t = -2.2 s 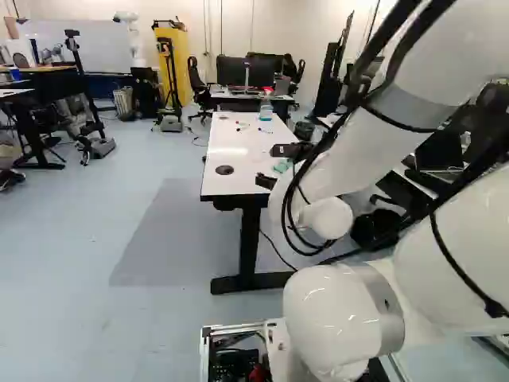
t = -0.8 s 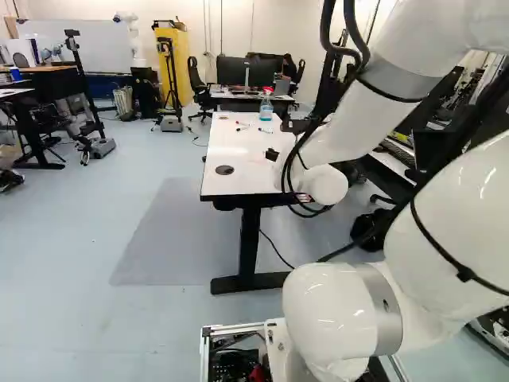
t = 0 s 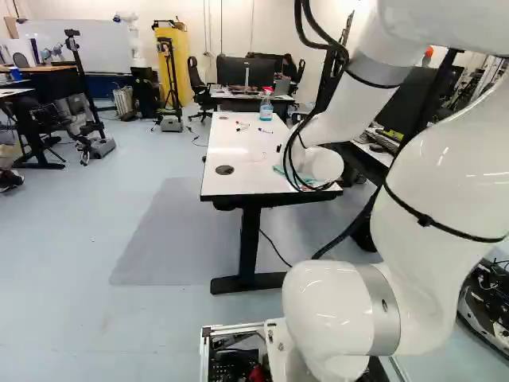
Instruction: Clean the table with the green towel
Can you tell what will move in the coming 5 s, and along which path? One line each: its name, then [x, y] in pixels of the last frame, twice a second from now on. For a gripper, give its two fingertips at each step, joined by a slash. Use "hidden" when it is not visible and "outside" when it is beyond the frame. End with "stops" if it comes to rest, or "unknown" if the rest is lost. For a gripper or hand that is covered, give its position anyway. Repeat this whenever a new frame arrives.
green towel: [297, 169] [297, 169] [297, 169] [297, 169] [297, 169] [297, 169] [297, 169] [297, 168] [297, 167] [295, 164] [291, 159]
robot's right gripper: [284, 148]/[315, 153] [284, 152]/[313, 158] [288, 159]/[318, 165] [288, 162]/[318, 169] [288, 163]/[317, 170] [288, 163]/[317, 170] [290, 164]/[314, 170] [300, 167]/[302, 167] [301, 165]/[302, 165] [302, 162]/[303, 163] [296, 155]/[298, 156]

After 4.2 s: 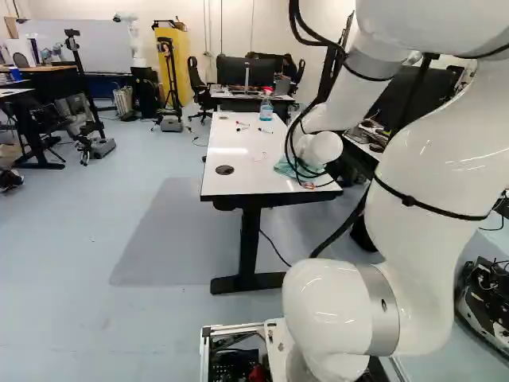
green towel: [297, 167] [293, 162] [289, 157] [284, 151] [278, 142] [273, 140] [273, 142] [274, 146] [275, 150] [275, 154] [274, 154]
robot's right gripper: [301, 163]/[303, 163] [300, 161]/[302, 161] [293, 152]/[295, 152] [287, 141]/[288, 141] [279, 132]/[281, 132] [274, 129]/[276, 129] [274, 133]/[275, 133] [277, 137]/[278, 137] [277, 143]/[278, 143] [276, 150]/[277, 150] [276, 151]/[277, 151]

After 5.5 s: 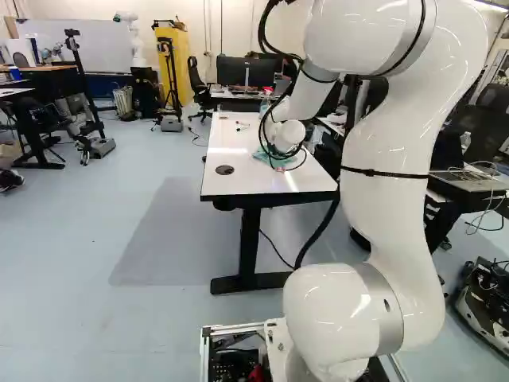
green towel: [274, 155] [274, 155] [269, 154] [264, 153] [259, 152] [250, 151] [245, 153] [245, 157] [251, 158] [260, 156] [263, 153]
robot's right gripper: [275, 154]/[276, 155] [275, 155]/[276, 155] [275, 155]/[276, 155] [268, 152]/[270, 152] [259, 150]/[260, 150] [249, 149]/[250, 149] [244, 151]/[245, 151] [246, 156]/[247, 156] [256, 157]/[257, 157] [265, 156]/[267, 157] [267, 152]/[268, 152]

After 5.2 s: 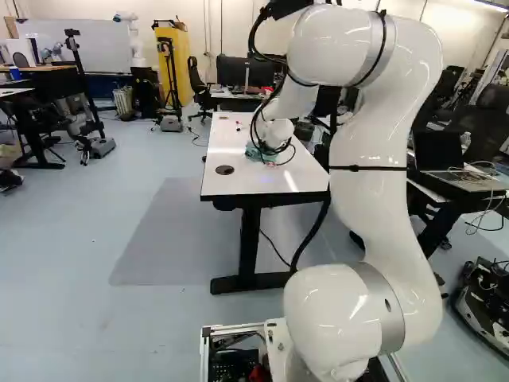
green towel: [262, 151] [258, 148] [250, 147] [243, 151] [242, 157] [249, 157] [256, 158] [261, 156] stops
robot's right gripper: [266, 150]/[267, 151] [261, 147]/[262, 147] [251, 147]/[252, 147] [245, 149]/[246, 149] [244, 154]/[245, 154] [250, 157]/[251, 158] [261, 160]/[262, 160] [268, 157]/[269, 157] [267, 152]/[268, 152] [266, 150]/[267, 151] [273, 150]/[274, 151]

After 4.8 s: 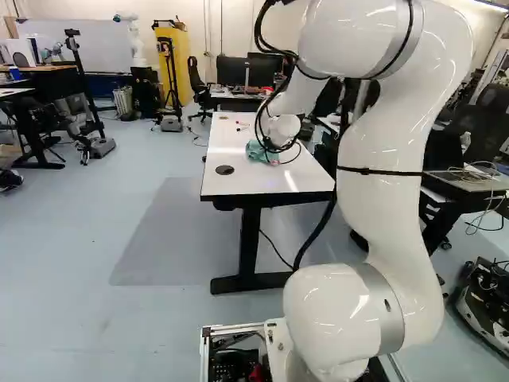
green towel: [263, 152] [263, 158] [263, 164] [264, 167] [264, 163] [265, 160] [259, 149] [254, 140] [250, 138] [245, 138] [244, 142]
robot's right gripper: [270, 149]/[271, 149] [273, 155]/[274, 155] [273, 162]/[275, 163] [273, 163]/[275, 164] [273, 160]/[274, 160] [267, 146]/[268, 147] [259, 134]/[261, 135] [255, 127]/[256, 127] [250, 124]/[252, 125] [245, 125]/[246, 125] [245, 129]/[246, 129]

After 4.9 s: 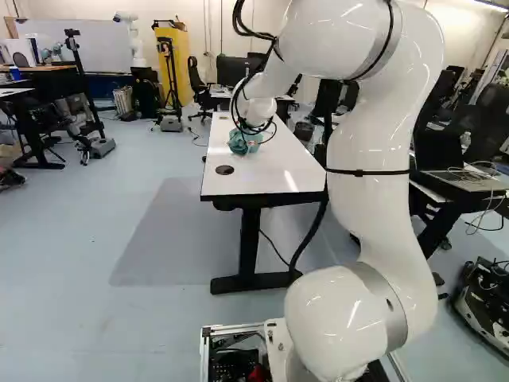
green towel: [244, 141] [244, 145] [244, 148] [244, 150] [244, 150] [244, 150] [244, 150] [243, 150] [238, 149] [236, 149] [240, 152]
robot's right gripper: [245, 128]/[246, 128] [245, 135]/[246, 135] [245, 141]/[246, 142] [245, 144]/[246, 144] [244, 146]/[245, 146] [244, 150]/[245, 150] [243, 150]/[245, 150] [243, 150]/[244, 150] [237, 147]/[238, 147] [231, 149]/[232, 149] [234, 153]/[235, 153]

